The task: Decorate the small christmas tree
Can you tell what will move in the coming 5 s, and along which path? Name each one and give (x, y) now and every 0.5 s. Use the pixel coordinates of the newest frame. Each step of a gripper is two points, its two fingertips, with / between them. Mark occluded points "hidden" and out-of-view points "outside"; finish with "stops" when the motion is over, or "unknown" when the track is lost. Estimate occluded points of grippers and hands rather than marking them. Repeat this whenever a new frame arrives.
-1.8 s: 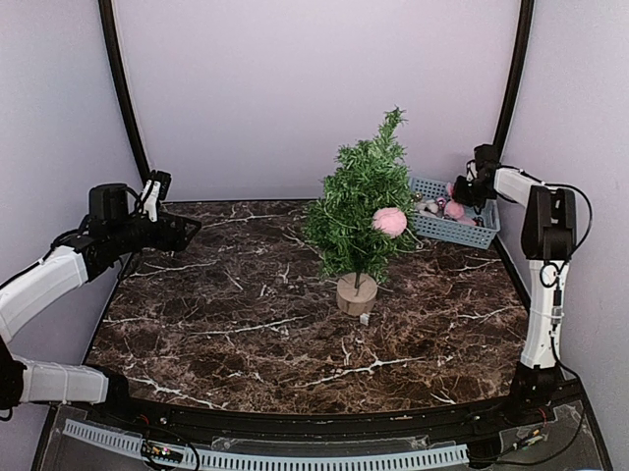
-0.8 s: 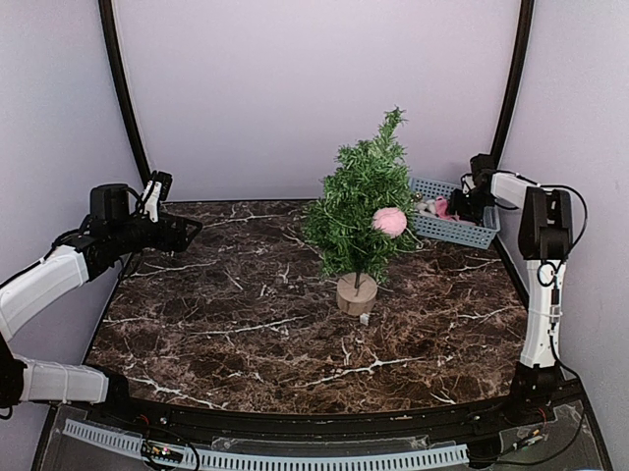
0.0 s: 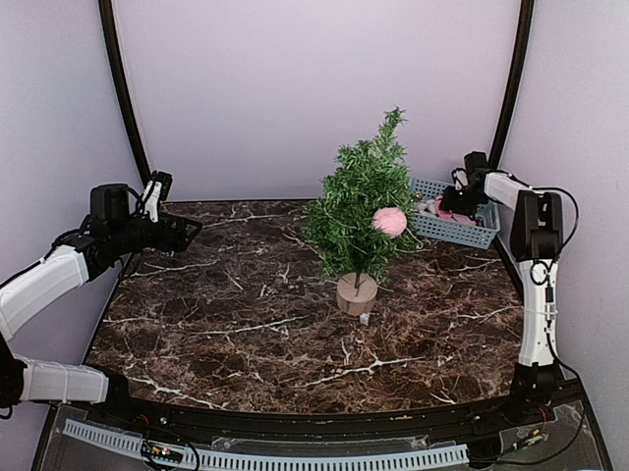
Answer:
pink fabric bow: (443, 208) (455, 177) (466, 148) (437, 152) (421, 148) (393, 158) (366, 168) (329, 173) (332, 228) (340, 253) (352, 231)
robot's left gripper: (175, 219)/(201, 226) (174, 218)/(200, 226) (208, 221)/(234, 231) (263, 205)/(288, 220) (330, 187)/(352, 204) (346, 182)/(365, 194) (337, 187)/(339, 189) (304, 191)/(304, 191) (302, 255)/(303, 256) (306, 266)/(306, 268) (264, 208)/(288, 231)
robot's right gripper: (441, 207)/(454, 210) (447, 210)/(447, 210) (469, 147)/(469, 147) (445, 149)/(445, 149) (434, 144)/(434, 144) (379, 167)/(379, 167) (373, 166)/(372, 166) (377, 166)/(367, 162) (341, 202)/(349, 193) (335, 242)/(338, 239) (389, 190)/(389, 189)

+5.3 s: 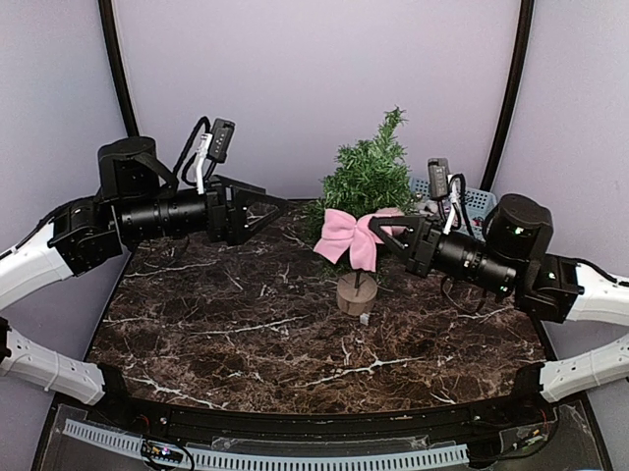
pink fabric bow: (350, 237) (354, 215) (361, 195) (363, 195) (365, 198) stops
robot's left gripper: (265, 194)/(287, 205) (287, 197)/(307, 205) (309, 209)/(326, 217) (322, 208)/(336, 213) (334, 202)/(342, 205) (339, 204)/(340, 204) (339, 201)/(340, 202) (340, 205)/(341, 205) (335, 201)/(347, 203) (322, 197)/(340, 202) (286, 185)/(306, 190)
robot's right gripper: (372, 222)/(373, 221) (371, 191)/(372, 191) (382, 175)/(383, 175) (377, 181)/(378, 181) (379, 187)/(380, 187) (382, 187)/(383, 187) (382, 180)/(383, 180) (382, 180)/(383, 180) (386, 173)/(404, 173) (399, 176)/(423, 177) (425, 178)/(455, 182)

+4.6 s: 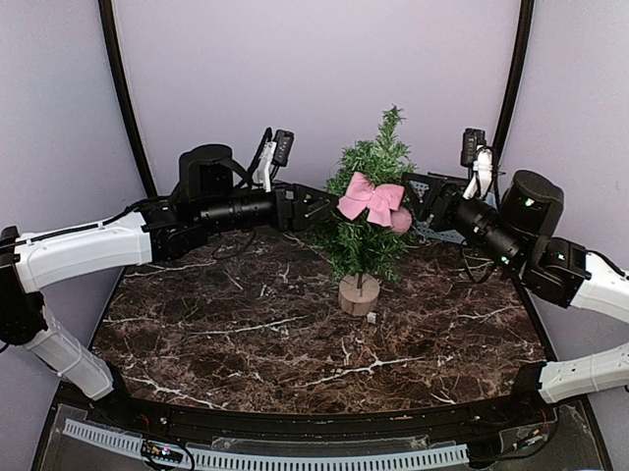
pink pom-pom ornament: hidden hidden hidden hidden hidden hidden hidden (468, 192) (459, 229) (423, 263) (377, 268)
robot's left gripper: (318, 196)/(337, 201) (280, 185)/(301, 190) (211, 193)/(233, 193) (162, 212)/(185, 212) (157, 211)/(181, 211) (159, 213)/(182, 212) (159, 213)/(182, 213) (168, 210)/(190, 212) (225, 248)/(244, 254) (289, 247)/(305, 258) (340, 248)/(358, 265)
robot's right gripper: (404, 175)/(428, 176) (428, 178)/(459, 183) (458, 176)/(487, 189) (456, 186)/(480, 194) (451, 222)/(468, 228) (446, 222)/(450, 225) (462, 196)/(463, 196) (471, 182)/(471, 182) (468, 217)/(469, 217) (428, 249)/(428, 249) (357, 236)/(357, 236)

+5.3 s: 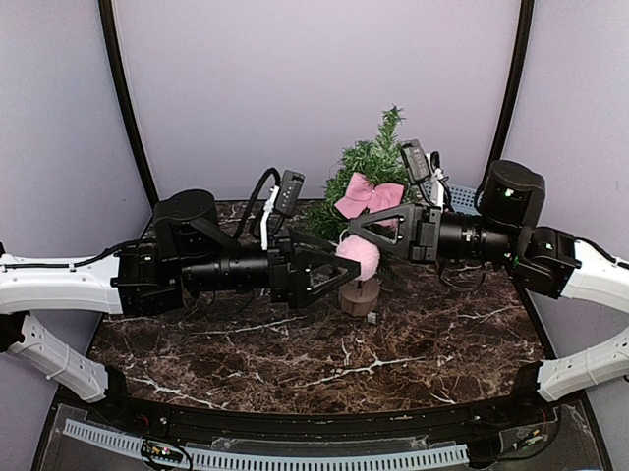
pink pom-pom ornament: (358, 258) (350, 258) (325, 241) (286, 218) (308, 219) (318, 216) (321, 222) (324, 227) (327, 233) (327, 237) (325, 240)
robot's left gripper: (343, 252)/(359, 270) (351, 258)/(357, 263) (318, 242)/(324, 245) (276, 220)/(284, 220) (307, 220)/(313, 220) (315, 220)/(321, 220) (314, 234)/(319, 234) (316, 244)/(322, 245) (326, 237)/(331, 238) (327, 243)/(332, 244) (314, 230)/(331, 232)
robot's right gripper: (351, 226)/(351, 226) (345, 230)/(345, 229) (360, 202)/(372, 202) (409, 172)/(433, 185) (415, 184)/(441, 201) (412, 188)/(438, 204) stops

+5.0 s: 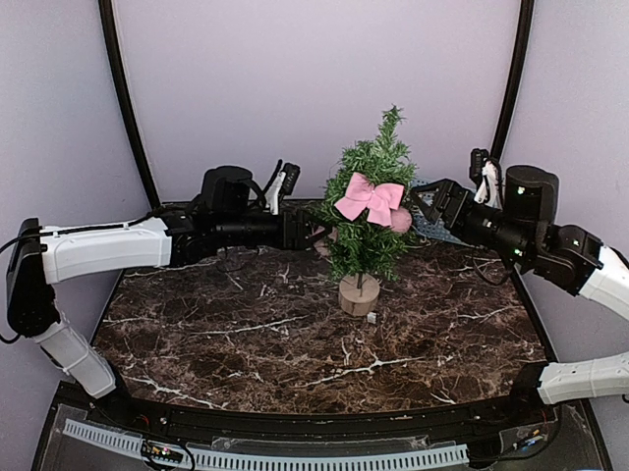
white cotton boll ornament: hidden hidden (428, 206) (428, 206) (428, 206) (428, 205) (430, 200) (440, 183) (455, 169) (434, 191) (415, 212)
robot's left gripper: (313, 228)/(330, 229) (295, 219)/(314, 221) (215, 207)/(243, 206) (165, 219)/(191, 216) (152, 225)/(180, 226) (154, 228)/(181, 228) (155, 230)/(181, 228) (157, 221)/(182, 221) (182, 189)/(209, 204) (285, 175)/(314, 222) (375, 181)/(399, 244)
robot's right gripper: (413, 191)/(439, 208) (429, 188)/(456, 204) (451, 163)/(487, 177) (448, 187)/(471, 197) (431, 199)/(447, 208) (431, 204)/(440, 210) (434, 197)/(434, 198) (452, 167)/(452, 167) (473, 154)/(474, 154) (456, 176)/(456, 177) (428, 202)/(428, 203)

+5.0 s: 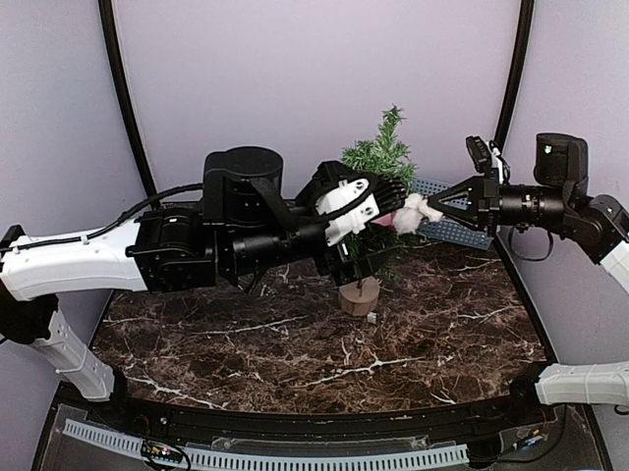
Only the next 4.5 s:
white cotton boll ornament: (415, 212) hidden hidden hidden hidden (369, 178) (374, 187) (374, 192) (373, 200) (374, 201)
robot's left gripper: (372, 182)/(397, 247) (393, 201)/(404, 245) (393, 218)/(398, 240) (394, 218)/(397, 227) (395, 219)/(396, 221) (365, 183)/(366, 184) (368, 193)/(369, 194) (369, 200)/(370, 200) (371, 209)/(373, 210) (373, 209)/(375, 210)
robot's right gripper: (430, 202)/(430, 202) (417, 206)/(418, 206) (415, 207)/(415, 207) (413, 204)/(414, 204) (420, 179)/(424, 197) (450, 169)/(453, 179) (396, 199)/(403, 202) (391, 194)/(397, 196) (385, 195)/(387, 195) (387, 193)/(390, 194)

